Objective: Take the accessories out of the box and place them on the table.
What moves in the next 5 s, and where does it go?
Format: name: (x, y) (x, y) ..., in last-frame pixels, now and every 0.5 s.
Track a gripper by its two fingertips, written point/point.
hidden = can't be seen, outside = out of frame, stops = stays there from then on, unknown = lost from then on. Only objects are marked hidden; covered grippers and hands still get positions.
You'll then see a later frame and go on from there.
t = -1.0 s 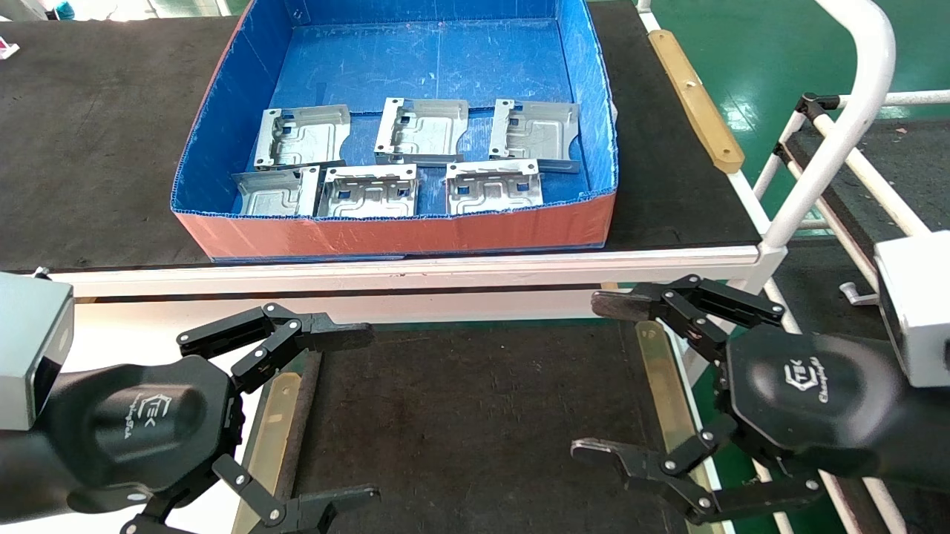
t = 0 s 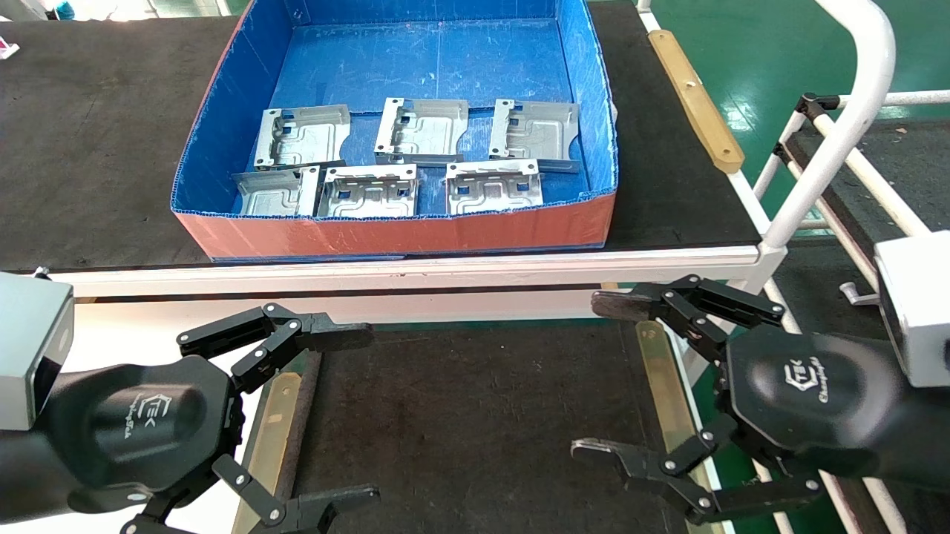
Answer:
silver stamped metal bracket: (422, 129) (422, 129) (422, 129) (422, 129) (422, 129) (422, 129) (422, 131) (419, 131) (416, 130) (411, 108) (411, 54)
robot's left gripper: (361, 438)/(355, 321) (393, 296)/(364, 221) (408, 181)/(364, 133) (410, 113)/(360, 76) (399, 95)/(347, 69) (402, 110)/(351, 87) (387, 122)/(335, 102) (386, 122)/(334, 103) (383, 119)/(342, 104) (374, 114)/(355, 107) (366, 66)/(357, 63)
robot's right gripper: (617, 426)/(624, 317) (617, 426)/(624, 317) (617, 426)/(624, 317) (617, 426)/(624, 317) (617, 426)/(624, 317) (617, 426)/(624, 317) (617, 426)/(624, 317) (616, 425)/(624, 317) (609, 414)/(617, 324) (599, 390)/(604, 341) (597, 370)/(598, 357)

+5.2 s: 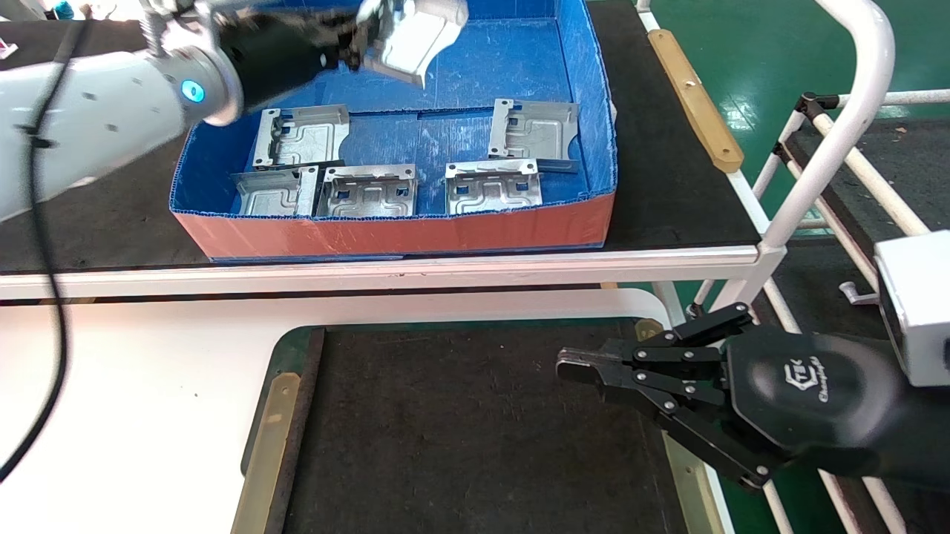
silver stamped metal bracket: (411, 33) (392, 6) (398, 144) (435, 261) (472, 379) (523, 454) (574, 451) (583, 426) (582, 400) stops
robot's left gripper: (361, 12)/(352, 8) outside (351, 112)/(344, 101) (360, 271)/(357, 257) (424, 373)/(422, 360) (505, 399)/(503, 387) (556, 393)/(555, 383) (556, 379)/(555, 370) (558, 360)/(557, 352) (564, 356)/(563, 348) (565, 359)/(562, 344)
robot's right gripper: (597, 367)/(597, 360) (597, 366)/(597, 361) (597, 366)/(597, 361) (597, 366)/(597, 361) (597, 376)/(599, 352) (602, 399)/(608, 334) (613, 420)/(621, 320) stops

